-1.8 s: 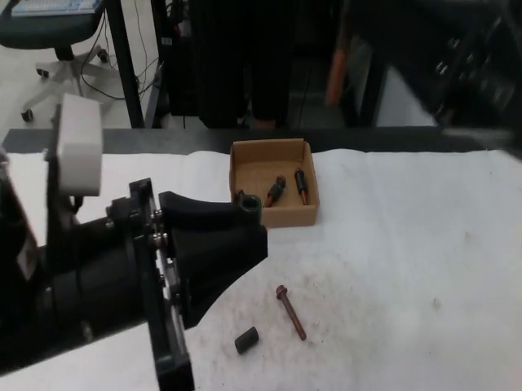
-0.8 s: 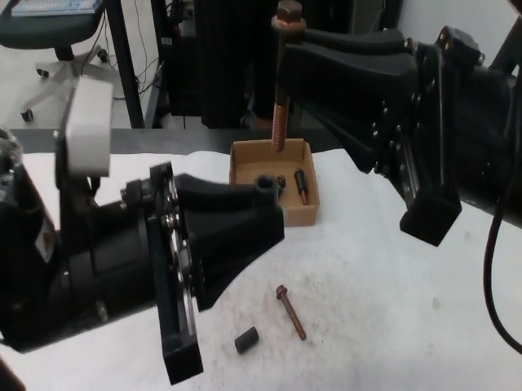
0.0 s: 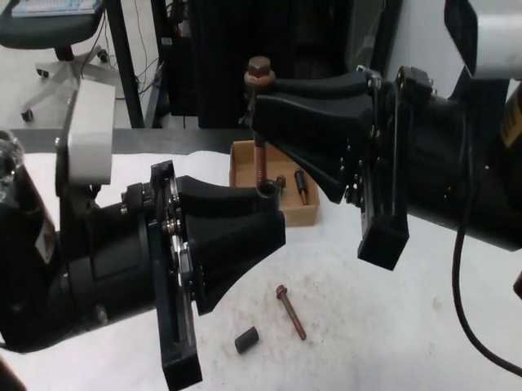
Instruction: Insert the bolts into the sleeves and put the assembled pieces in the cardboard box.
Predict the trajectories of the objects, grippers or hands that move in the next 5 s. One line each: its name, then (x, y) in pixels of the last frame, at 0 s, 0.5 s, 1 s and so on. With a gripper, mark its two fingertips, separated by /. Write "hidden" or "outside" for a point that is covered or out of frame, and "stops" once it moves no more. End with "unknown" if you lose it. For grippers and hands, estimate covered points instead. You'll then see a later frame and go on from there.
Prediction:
copper flange bolt: (260, 125) (260, 102) (259, 112) (258, 123) (256, 140) (254, 152) (234, 146) (235, 147) (259, 156) (277, 166) (267, 184)
black cylindrical sleeve: (268, 198) (266, 203) (263, 197) (261, 191) (257, 182) (254, 173) (231, 142) (232, 132) (260, 146) (279, 161) (268, 181)
left gripper: (281, 217)/(269, 195) (280, 222)/(268, 201) (277, 216)/(266, 195) (275, 209)/(263, 189) (272, 196)/(259, 178) (269, 183)/(256, 167) (246, 152)/(233, 139) (246, 141)/(234, 129) (268, 152)/(260, 141) (284, 161)/(279, 150) (271, 160)/(267, 144)
right gripper: (254, 106)/(262, 86) (255, 85)/(263, 65) (254, 95)/(261, 75) (253, 105)/(259, 85) (250, 124)/(257, 104) (248, 136)/(261, 107) (248, 134)/(264, 100) (290, 135)/(303, 105) (359, 137)/(367, 114) (415, 141)/(419, 124) (418, 154)/(424, 135)

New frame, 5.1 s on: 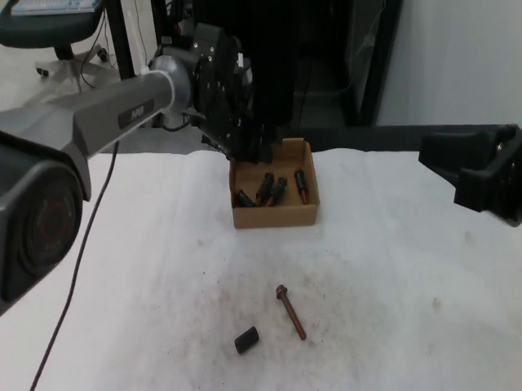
copper flange bolt: (291, 312) (291, 312) (291, 312) (291, 312) (291, 312) (292, 312) (298, 307) (309, 287) (400, 138) (497, 93) (483, 182)
left gripper: (268, 160)/(264, 143) (223, 232)/(220, 207) (185, 361)/(168, 333) (164, 307)/(150, 302) (159, 330)/(147, 324) (155, 350)/(144, 345) (155, 350)/(144, 345) (173, 348)/(162, 341) (253, 319)/(239, 308) (285, 308)/(270, 293) (255, 329)/(243, 313)
right gripper: (419, 157)/(425, 138) (373, 257)/(374, 241) (315, 298)/(315, 282) (280, 308)/(288, 290) (283, 313)/(294, 294) (285, 317)/(298, 298) (288, 307)/(297, 296) (297, 284)/(303, 275) (384, 127)/(386, 110) (475, 75)/(480, 59) (463, 164)/(469, 150)

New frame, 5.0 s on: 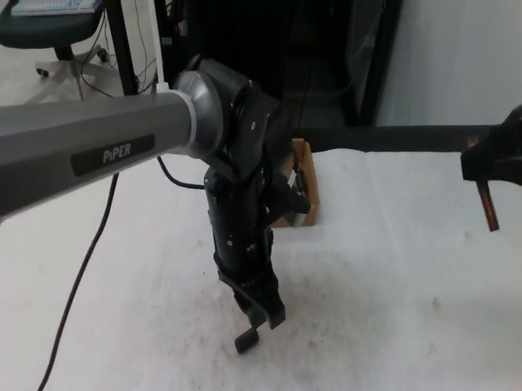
copper flange bolt: (483, 183) (486, 167) (486, 165) (486, 164) (486, 164) (486, 164) (486, 163) (486, 162) (486, 161) (469, 134) (446, 100)
black cylindrical sleeve: (246, 340) (246, 340) (246, 340) (246, 340) (245, 341) hidden hidden hidden hidden hidden (238, 181)
left gripper: (255, 327)/(243, 311) (257, 354)/(244, 336) (259, 352)/(243, 329) (257, 357)/(240, 330) (252, 364)/(235, 338) (246, 376)/(228, 348) (242, 384)/(224, 357) (248, 376)/(230, 351) (248, 360)/(238, 348) (248, 292)/(238, 279) (249, 210)/(237, 193)
right gripper: (462, 165)/(469, 152) (468, 147)/(474, 134) (468, 145)/(473, 131) (467, 144)/(473, 130) (467, 144)/(473, 130) (467, 144)/(473, 130) (467, 144)/(473, 130) (467, 143)/(473, 129) (467, 143)/(473, 129) (452, 114)/(458, 99) (433, 78)/(440, 61)

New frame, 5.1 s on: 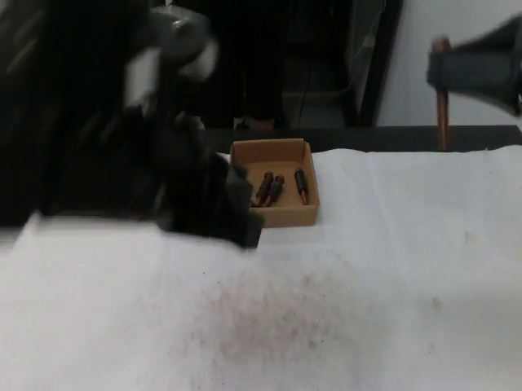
copper flange bolt: (442, 94) (322, 31) (237, 78) (230, 58) (217, 74) (215, 81) (216, 87) (221, 122) (213, 154) (234, 183) (250, 180)
black cylindrical sleeve: (238, 181) (248, 201) (252, 207) (235, 164) (235, 162) (233, 155) (231, 152) (226, 148) (209, 145) (232, 170) (250, 169)
left gripper: (249, 194)/(237, 176) (264, 217)/(251, 198) (268, 222)/(254, 203) (252, 176)/(237, 160) (252, 174)/(237, 158) (251, 167)/(235, 151) (249, 163)/(233, 148) (245, 158)/(229, 143) (229, 155)/(212, 140) (245, 179)/(231, 164) (259, 177)/(248, 164)
right gripper: (429, 71)/(436, 54) (312, 12)/(322, 7) (217, 48)/(226, 32) (208, 30)/(218, 13) (194, 46)/(204, 26) (191, 54)/(202, 34) (191, 63)/(203, 42) (203, 101)/(214, 78) (206, 115)/(227, 76) (249, 97)/(255, 72) (303, 103)/(305, 83)

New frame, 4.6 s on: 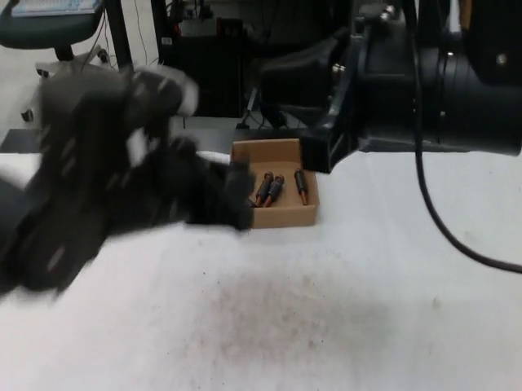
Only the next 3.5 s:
copper flange bolt: (240, 189) (252, 177) (264, 166) (266, 197) (268, 201) stops
black cylindrical sleeve: (239, 176) (252, 167) (266, 159) (267, 194) (269, 199) stops
left gripper: (250, 185)/(237, 170) (261, 175)/(251, 162) (271, 166)/(265, 155) (274, 161)/(269, 144) (228, 147)/(220, 121) (93, 275)/(85, 260) (94, 323)/(86, 310) (95, 372)/(88, 360)
right gripper: (259, 92)/(262, 72) (314, 106)/(316, 86) (369, 119)/(371, 99) (394, 136)/(394, 116) (436, 181)/(436, 163) (474, 325)/(476, 306) (474, 352)/(476, 335) (474, 380)/(476, 363)

